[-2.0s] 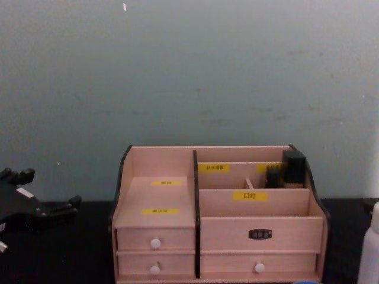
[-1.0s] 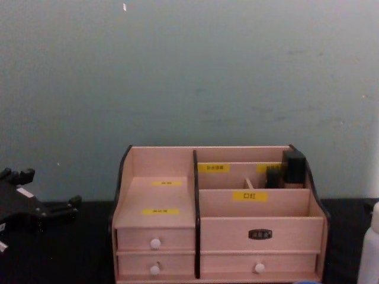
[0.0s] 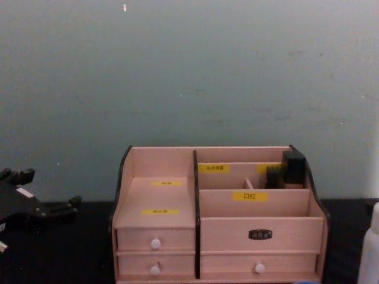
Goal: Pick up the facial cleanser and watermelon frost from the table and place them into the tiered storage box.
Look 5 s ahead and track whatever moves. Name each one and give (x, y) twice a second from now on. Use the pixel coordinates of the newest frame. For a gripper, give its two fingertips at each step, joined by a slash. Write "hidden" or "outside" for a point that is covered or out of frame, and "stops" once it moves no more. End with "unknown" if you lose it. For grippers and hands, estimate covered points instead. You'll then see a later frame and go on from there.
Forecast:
robot's right gripper: (370, 205)/outside outside outside outside outside outside outside (371, 267)/outside (369, 265)/outside (375, 260)/outside (376, 258)/outside

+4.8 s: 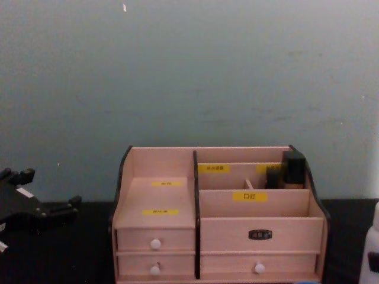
white spray bottle: (377, 264) (374, 251) (352, 201) (325, 156) (287, 133) (259, 128) (246, 130) (240, 131) (235, 136) (234, 150) (233, 163)
robot's right gripper: (376, 259)/outside (375, 241)/outside (360, 186)/outside (315, 147)/(338, 137) (277, 122)/(300, 114) (247, 118)/(270, 111) (234, 121)/(256, 115) (228, 123)/(251, 117) (226, 126)/(248, 120) (223, 142)/(246, 135) (222, 155)/(244, 148)

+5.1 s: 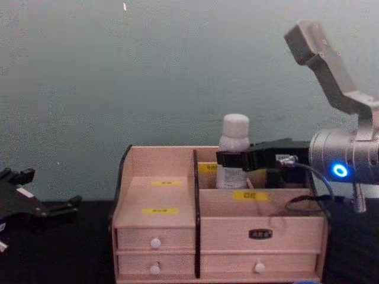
robot's right gripper: (222, 157)/(244, 150) (223, 163)/(245, 155) (219, 164)/(250, 153) (217, 165)/(253, 153) (224, 151)/(261, 139) (261, 168)/(297, 153) (310, 229)/(342, 202) (313, 272)/(341, 239) outside/(331, 261) outside/(323, 265) outside/(320, 268)

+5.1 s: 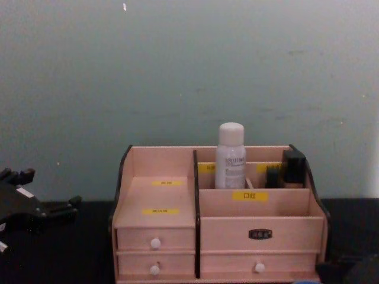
frosted jar with blue lid: (306, 283) (308, 283) (308, 283) (308, 283) (310, 282) (312, 282) (306, 273) (280, 242) (244, 210) (207, 188) (177, 172)
robot's right gripper: outside/(320, 269) outside/(320, 273) outside/(320, 278) outside/(321, 280) outside/(317, 283) outside/(316, 283) outside/(315, 258) (266, 231)/(286, 207) (223, 197)/(245, 176) (185, 173)/(209, 155) (159, 161)/(184, 147)

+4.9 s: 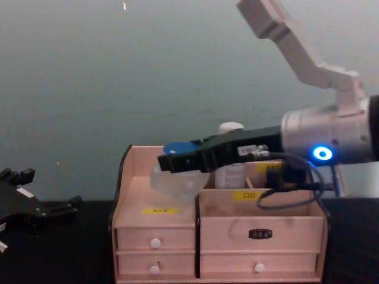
frosted jar with blue lid: (180, 172) (163, 171) (160, 177) (159, 179) (158, 182) stops
robot's right gripper: (165, 162)/(190, 148) (148, 161)/(174, 149) (144, 168)/(171, 156) (144, 167)/(171, 155) (140, 169)/(176, 153) (140, 166)/(176, 151) (151, 126)/(189, 115) (230, 99)/(270, 93) (301, 102)/(346, 95) (331, 136)/(378, 131) (342, 166)/outside

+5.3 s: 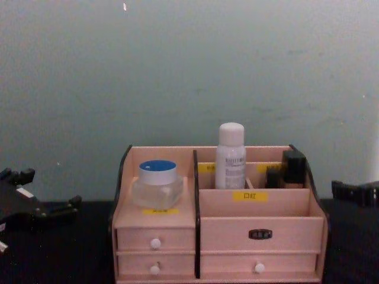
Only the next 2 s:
robot's right gripper: (338, 186)/outside (335, 198)/outside stops

